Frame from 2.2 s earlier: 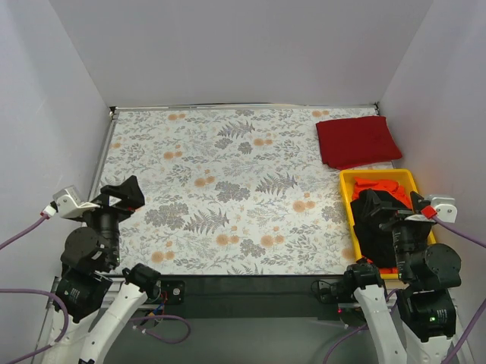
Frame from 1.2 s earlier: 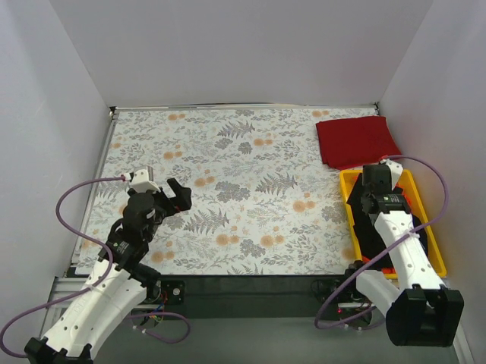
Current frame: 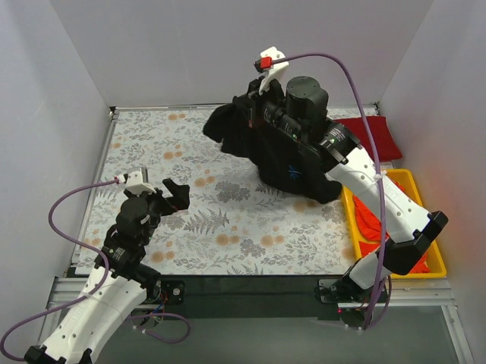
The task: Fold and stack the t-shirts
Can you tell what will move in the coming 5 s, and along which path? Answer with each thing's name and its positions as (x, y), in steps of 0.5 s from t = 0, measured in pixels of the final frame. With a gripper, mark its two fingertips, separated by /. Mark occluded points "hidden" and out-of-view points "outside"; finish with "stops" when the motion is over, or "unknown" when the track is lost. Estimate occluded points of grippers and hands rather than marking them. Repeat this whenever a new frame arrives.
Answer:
black t-shirt: (273, 152) (199, 180) (214, 202) (214, 202) (216, 201) (226, 192) (231, 182) (232, 181) (232, 181) (231, 172) (229, 162)
robot's left gripper: (161, 190)/(189, 185) (160, 190)/(187, 184) (170, 196)/(194, 186) (178, 191)/(201, 179) (193, 206)/(216, 197) (219, 174)/(223, 173) (206, 167)/(229, 161) (211, 202)/(223, 197) (215, 202)/(219, 201) (201, 199)/(204, 198) (198, 207)/(200, 206)
robot's right gripper: (235, 99)/(236, 98) (254, 153)/(256, 152) (276, 198)/(292, 189) (250, 210)/(259, 200) (257, 218)/(266, 209) (256, 218)/(256, 218) (252, 206)/(263, 199) (270, 211)/(285, 203) (270, 216)/(283, 209) (255, 234)/(263, 226) (240, 240)/(248, 230)

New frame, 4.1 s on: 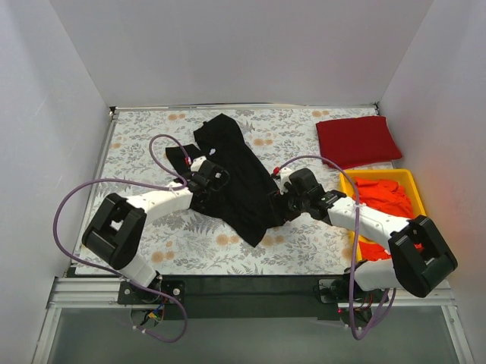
black t-shirt: (232, 180) (230, 170) (228, 160) (226, 150) (226, 146) (228, 150) (231, 154) (235, 171) (237, 184) stops
robot's left gripper: (215, 201)/(217, 200) (199, 203)/(202, 202) (198, 207)/(200, 206) (195, 206)/(198, 204) (146, 147)/(148, 145) (113, 62)/(116, 59) (68, 21)/(71, 19) (55, 34)/(59, 33) (148, 114)/(150, 113) (156, 133)/(157, 132) (138, 121)/(156, 108)
robot's right gripper: (268, 219)/(280, 212) (252, 236)/(260, 228) (242, 243)/(250, 233) (255, 229)/(256, 228) (322, 128)/(323, 128) (328, 83)/(329, 83) (398, 53)/(399, 52) (420, 39)/(422, 38) (313, 81)/(313, 81) (290, 109)/(291, 109) (288, 100)/(303, 95)

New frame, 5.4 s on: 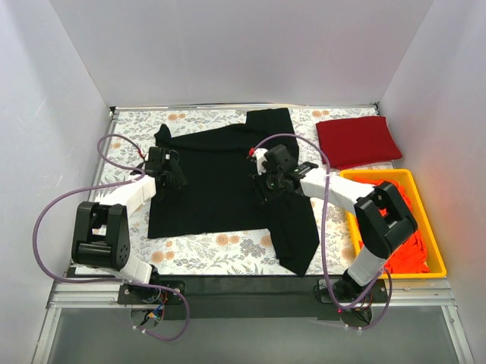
black t-shirt: (235, 183) (223, 194) (216, 200) (216, 200) (216, 200) (219, 199) (220, 199) (220, 199) (218, 199) stops
robot's left gripper: (170, 194)/(185, 185) (157, 205)/(171, 195) (138, 210)/(154, 195) (177, 201)/(197, 192) (179, 209)/(198, 201) (179, 209)/(197, 201) (177, 208)/(196, 198) (166, 177)/(183, 166) (164, 165)/(176, 157) (151, 174)/(164, 163) (152, 172)/(167, 161)
robot's right gripper: (254, 200)/(263, 195) (234, 223)/(241, 216) (217, 235)/(224, 225) (287, 166)/(297, 165) (283, 172)/(290, 173) (303, 149)/(304, 149) (302, 141)/(311, 140) (286, 178)/(294, 177) (283, 165)/(291, 165) (282, 163)/(290, 162) (286, 158)/(294, 158)

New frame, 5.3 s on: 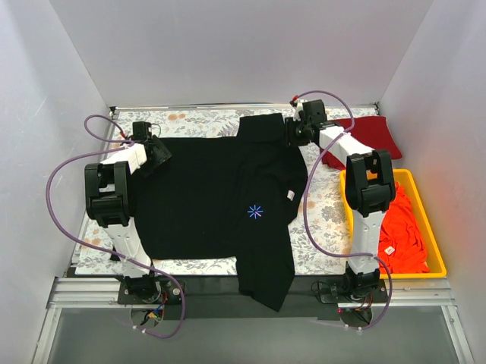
black t-shirt: (216, 200) (216, 200) (216, 200) (216, 199) (216, 199) (216, 199) (217, 190) (219, 179) stops
robot's left gripper: (154, 172)/(168, 160) (169, 165)/(186, 156) (175, 176)/(193, 168) (176, 178)/(193, 170) (174, 174)/(192, 165) (175, 171)/(192, 163) (177, 160)/(193, 152) (181, 149)/(199, 141) (264, 185)/(285, 196) (274, 245)/(287, 260) (280, 254)/(282, 257)
robot's right gripper: (281, 144)/(289, 143) (271, 132)/(276, 132) (273, 134)/(277, 134) (269, 123)/(275, 125) (284, 126)/(291, 127) (289, 157)/(296, 158) (292, 150)/(301, 150) (295, 137)/(305, 138) (307, 157)/(326, 159) (317, 191)/(337, 194) (317, 199)/(337, 202)

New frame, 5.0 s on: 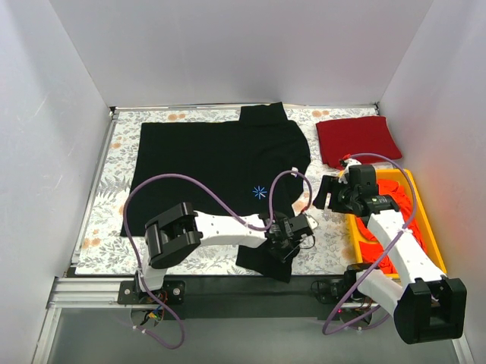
robot's left gripper: (280, 253)/(282, 255) (261, 218)/(263, 219) (243, 208)/(246, 208) (245, 213)/(247, 213) (255, 225)/(257, 225) (282, 249)/(286, 251) (261, 230)/(278, 231) (158, 216)/(173, 200) (125, 233)/(134, 215) (120, 241)/(127, 222) (123, 238)/(127, 229)
robot's right gripper: (315, 202)/(333, 205) (301, 202)/(313, 204) (293, 200)/(303, 203) (292, 197)/(294, 198) (310, 191)/(310, 191) (317, 187)/(326, 187) (306, 200)/(316, 200) (304, 220)/(316, 220) (303, 221)/(315, 221) (304, 222)/(318, 222) (308, 222)/(322, 223)

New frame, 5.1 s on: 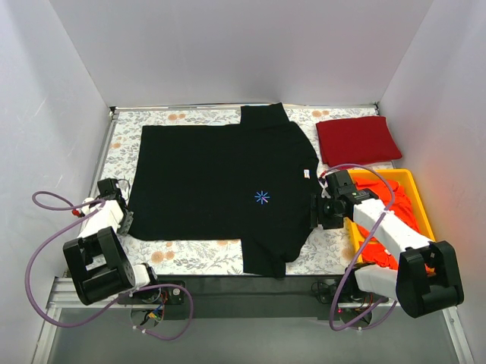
black t-shirt: (226, 183) (226, 183) (226, 183) (227, 184) (228, 174) (229, 169) stops
robot's left gripper: (124, 234)/(126, 230) (125, 233)/(126, 229) (125, 233)/(126, 229) (123, 234)/(125, 230) (118, 219)/(119, 216) (122, 203)/(124, 200) (127, 197)/(129, 195) stops
robot's right gripper: (309, 227)/(322, 227) (304, 230)/(315, 232) (306, 228)/(311, 229) (314, 228)/(315, 228) (315, 202)/(316, 202) (315, 189)/(316, 189) (315, 191)/(316, 191) (314, 193)/(315, 193) (312, 184)/(313, 184) (310, 181)/(311, 181) (308, 182)/(310, 182)

